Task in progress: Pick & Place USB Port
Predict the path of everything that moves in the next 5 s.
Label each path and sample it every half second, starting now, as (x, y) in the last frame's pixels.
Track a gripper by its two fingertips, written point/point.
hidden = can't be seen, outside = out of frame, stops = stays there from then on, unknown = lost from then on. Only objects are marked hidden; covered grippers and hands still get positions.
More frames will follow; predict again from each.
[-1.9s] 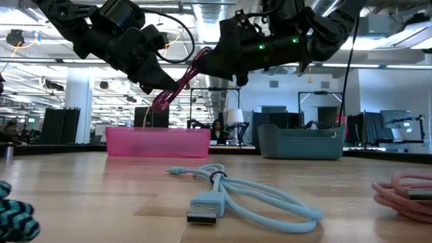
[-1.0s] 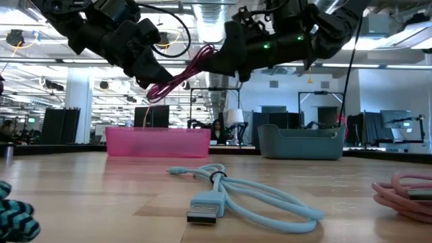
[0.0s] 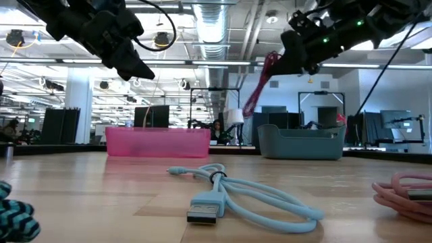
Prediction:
magenta coiled cable: (261, 84) (273, 101) (285, 119) (297, 137) (297, 137) (298, 137) (300, 140) stops
gray-blue bin: (302, 142) (299, 142) (296, 142) stops
robot's right gripper: (266, 73)/(266, 73) (295, 96)/(295, 96) (296, 120)/(296, 120) (300, 132)/(303, 133) (288, 120)/(296, 123) (273, 75)/(279, 80) (265, 39)/(268, 46) (283, 22)/(281, 32) (296, 16)/(290, 29) (365, 65)/(352, 81) outside/(430, 107)

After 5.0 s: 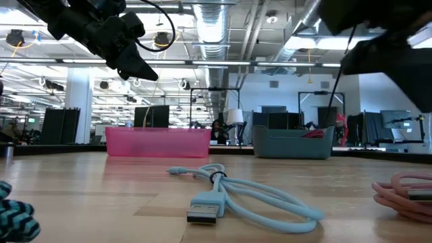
light pink USB cable: (412, 197) (412, 197) (395, 184) (303, 91) (232, 64) (202, 58) (178, 85) (171, 112) (169, 132) hidden hidden
robot's left gripper: (156, 79)/(156, 78) (156, 79)/(156, 78) (156, 79)/(155, 78) (155, 80)/(155, 79) (147, 87)/(146, 86) (143, 76)/(142, 74) (141, 67)/(141, 66) stops
robot's right gripper: outside/(430, 107) outside outside (375, 117)/(373, 117) (254, 83)/(253, 83) (214, 75)/(214, 75) (187, 102)/(187, 102) (184, 125)/(185, 125) (185, 132)/(187, 132) (184, 104)/(187, 105) (222, 52)/(220, 56)

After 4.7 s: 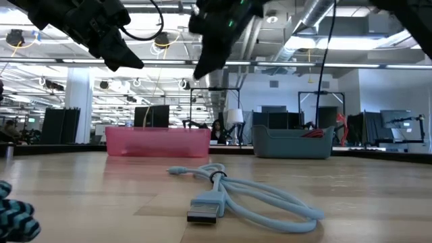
light blue USB cable: (240, 196) (240, 196) (240, 196) (240, 196) (240, 196) (240, 196) (240, 196) (240, 188) (240, 151) (210, 102) (195, 92)
robot's right gripper: (196, 79)/(196, 81) (231, 43)/(228, 48) (273, 107)/(268, 111) (278, 128)/(276, 132) (227, 82)/(229, 94) (216, 109)/(230, 122) (226, 156)/(249, 172) (223, 174)/(232, 181) (215, 147)/(215, 147) (199, 87)/(199, 87) (189, 76)/(189, 76)

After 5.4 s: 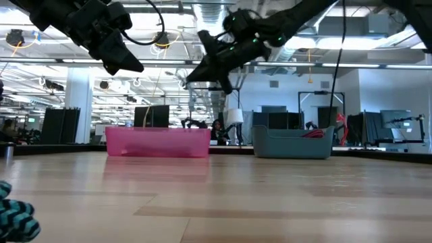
light blue USB cable: (190, 93) (175, 115) (171, 120) (170, 122) hidden hidden hidden hidden hidden hidden hidden
robot's left gripper: (141, 70)/(141, 69) (141, 70)/(141, 69) (141, 70)/(141, 69) (141, 70)/(141, 69) (141, 70)/(141, 69) (141, 68)/(140, 67) (137, 63)/(136, 61) (133, 60)/(132, 58) (133, 61)/(131, 59) (134, 60)/(132, 58) (137, 55)/(136, 53)
robot's right gripper: (187, 78)/(187, 78) (173, 103)/(173, 103) (175, 126)/(175, 126) (171, 92)/(173, 95) (183, 47)/(184, 50) (210, 48)/(210, 51) (212, 38)/(212, 38) (209, 14)/(209, 14) (269, 4)/(269, 4) (312, 9)/(312, 9) (309, 30)/(309, 30)

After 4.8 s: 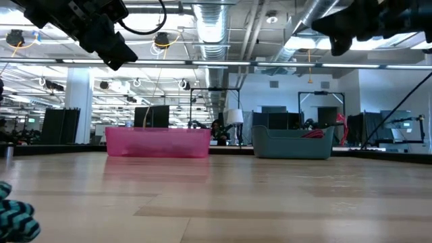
robot's left gripper: (134, 59)/(133, 57) (144, 59)/(142, 58) (136, 50)/(133, 47) (151, 29)/(148, 25) (122, 35)/(122, 34) outside outside outside (62, 87)/(36, 68) (54, 124)/(13, 104) outside
robot's right gripper: (312, 25)/(312, 25) (307, 35)/(307, 35) (307, 35)/(307, 35) (307, 34)/(307, 34) (307, 33)/(307, 33) (306, 27)/(306, 27) (306, 29)/(306, 29) (301, 43)/(301, 43) (299, 35)/(299, 35) stops

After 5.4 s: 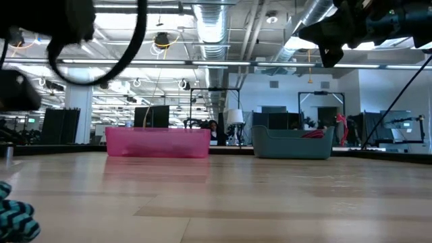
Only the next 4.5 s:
teal and black braided cable: (12, 216) (12, 216) (24, 205) (95, 122) (165, 40) (195, 24) (215, 26) (219, 24) (222, 33) (223, 32)
robot's left gripper: outside outside outside outside (147, 31)/(147, 30) (201, 29)/(201, 29) (208, 33)/(208, 33) (213, 29)/(213, 29) (216, 40)/(216, 39) (216, 38)/(216, 38)
robot's right gripper: (299, 35)/(299, 35) (303, 28)/(303, 28) (303, 20)/(303, 20) (303, 20)/(303, 20) (303, 19)/(303, 19) (303, 18)/(303, 18) (286, 11)/(285, 12) (257, 5)/(255, 16) (230, 16)/(231, 25) (229, 34)/(230, 44)

